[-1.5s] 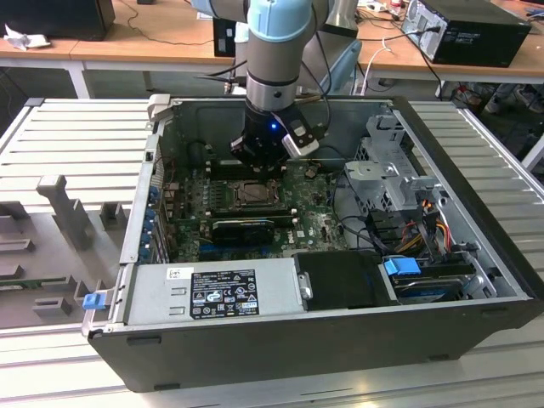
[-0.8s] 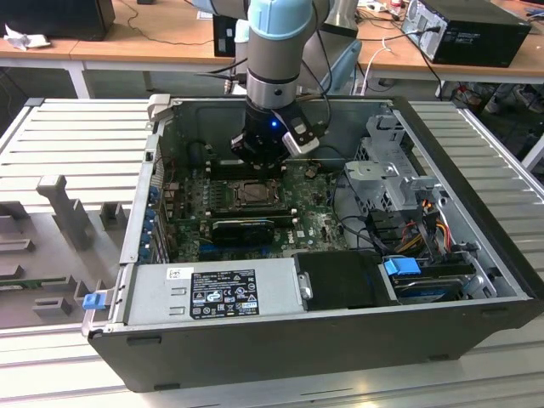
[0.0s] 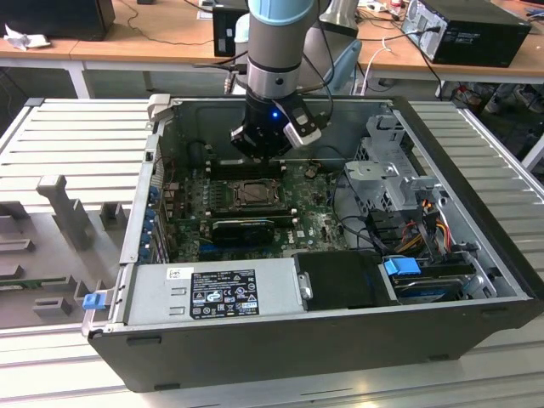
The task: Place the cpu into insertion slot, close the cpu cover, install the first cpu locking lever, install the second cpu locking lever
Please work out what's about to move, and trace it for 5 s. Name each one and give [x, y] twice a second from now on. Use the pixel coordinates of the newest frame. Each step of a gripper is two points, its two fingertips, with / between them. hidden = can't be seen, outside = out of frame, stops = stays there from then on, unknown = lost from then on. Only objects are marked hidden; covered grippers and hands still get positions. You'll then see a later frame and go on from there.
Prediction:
gripper: [263, 173]/[262, 173] [263, 173]/[262, 173] [263, 175]/[263, 175] [263, 177]/[263, 177] [264, 177]/[263, 177] [264, 170]/[264, 170] [265, 177]/[265, 177] [267, 187]/[266, 187] [267, 195]/[267, 195] [264, 199]/[263, 199] [258, 199]/[257, 199]

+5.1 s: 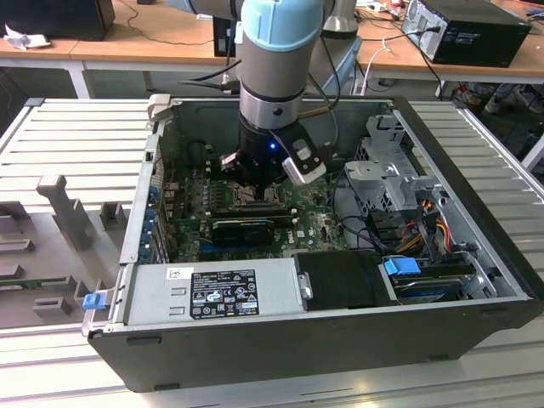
gripper: [257, 199]/[256, 199] [254, 203]/[253, 203] [252, 204]/[252, 204] [249, 206]/[248, 206] [243, 206]/[242, 206] [238, 207]/[237, 207] [235, 209]/[235, 209] [233, 209]/[233, 209] stops

